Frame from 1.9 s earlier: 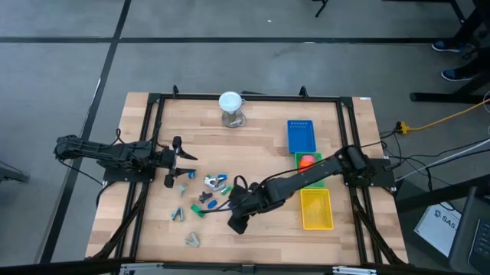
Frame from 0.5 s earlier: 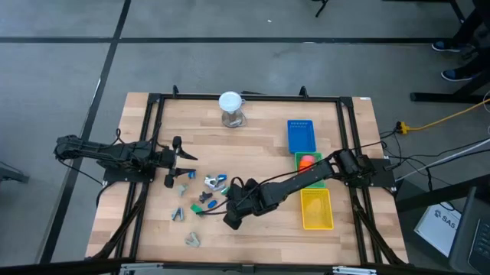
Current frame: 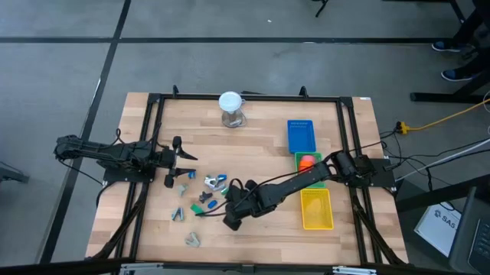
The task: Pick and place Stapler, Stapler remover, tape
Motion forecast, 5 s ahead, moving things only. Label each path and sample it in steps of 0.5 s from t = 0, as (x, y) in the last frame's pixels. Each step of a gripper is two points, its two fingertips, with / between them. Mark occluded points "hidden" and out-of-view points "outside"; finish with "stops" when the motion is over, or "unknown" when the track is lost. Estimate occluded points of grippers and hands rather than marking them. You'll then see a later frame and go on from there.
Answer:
robot's right gripper: (231, 207)/(236, 200) (242, 203)/(244, 198) (256, 197)/(258, 191) (288, 187)/(289, 181) (310, 181)/(310, 176) (308, 181)/(308, 176) (307, 179)/(307, 174) (305, 179)/(306, 174) (305, 180)/(305, 172) (301, 179)/(302, 171) (293, 181)/(294, 172)

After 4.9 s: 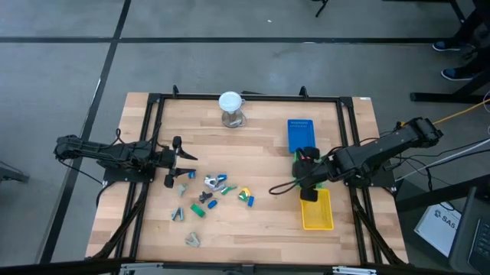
robot's left gripper: (198, 160)/(196, 170) (198, 160)/(196, 170) (198, 160)/(196, 170) (198, 159)/(196, 170) (197, 164)/(194, 172) (197, 166)/(193, 174) (194, 167)/(189, 174) (197, 178)/(193, 185) (198, 196)/(194, 204) (199, 204)/(194, 212) (200, 205)/(193, 215)
robot's right gripper: (296, 180)/(296, 172) (287, 182)/(288, 174) (291, 186)/(292, 179) (290, 182)/(292, 175) (289, 180)/(291, 172) (289, 179)/(291, 171) (289, 179)/(291, 171) (288, 175)/(291, 168) stops

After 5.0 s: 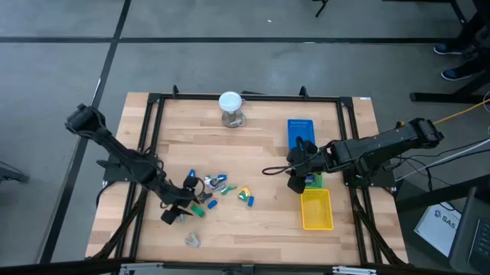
green tape roll: (198, 210) (206, 198) (226, 175) (248, 165) (260, 160) (262, 162) (275, 170) (286, 178) hidden hidden hidden
robot's left gripper: (200, 205)/(194, 215) (205, 204)/(203, 209) (221, 162)/(221, 168) (247, 152)/(247, 158) (258, 158)/(258, 164) (258, 155)/(258, 163) (254, 155)/(254, 166) (248, 155)/(248, 165) stops
robot's right gripper: (287, 172)/(289, 165) (283, 172)/(286, 165) (272, 172)/(274, 164) (266, 163)/(268, 154) (265, 166)/(267, 157) (265, 166)/(266, 160) (277, 175)/(278, 170) (303, 182)/(307, 179) (319, 173)/(324, 172) stops

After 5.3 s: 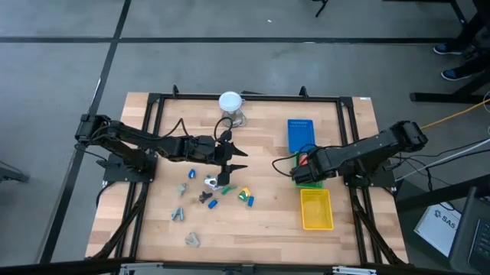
robot's left gripper: (248, 155)/(247, 165) (248, 155)/(247, 165) (245, 154)/(244, 164) (229, 148)/(230, 157) (221, 146)/(223, 154) (217, 152)/(218, 160) (217, 153)/(218, 160) (217, 152)/(218, 159) (217, 150)/(219, 158) stops
robot's right gripper: (315, 174)/(324, 172) (314, 175)/(326, 171) (306, 180)/(316, 171) (301, 183)/(308, 172) (300, 183)/(306, 172) (294, 180)/(298, 168) (287, 189)/(286, 175) (298, 189)/(293, 176) (310, 178)/(305, 164) (314, 175)/(310, 161) (310, 173)/(308, 159)

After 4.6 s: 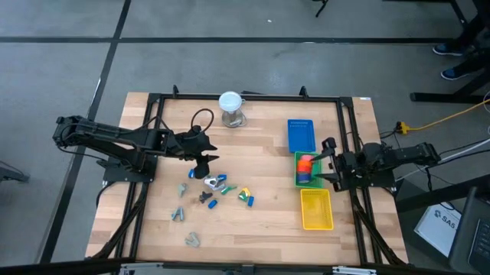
light grey staple remover: (211, 182) (211, 182) (211, 182) (211, 182) (211, 182) (211, 182) (211, 182) (215, 181) (231, 172) (253, 160) (273, 150)
robot's left gripper: (217, 149)/(219, 156) (219, 146)/(219, 153) (223, 149)/(225, 156) (220, 167)/(220, 174) (210, 171)/(210, 178) (213, 173)/(213, 180) (214, 178)/(214, 180) (215, 179)/(215, 179) (235, 164)/(235, 164) (254, 156)/(254, 156) (275, 145)/(275, 146)

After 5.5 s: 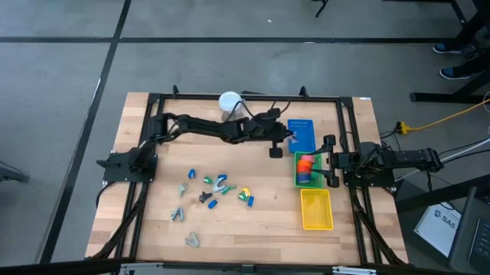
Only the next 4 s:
robot's left gripper: (293, 133)/(293, 133) (297, 137)/(297, 137) (294, 135)/(295, 139) (288, 138)/(289, 144) (284, 139)/(285, 145) (284, 142)/(282, 148) stops

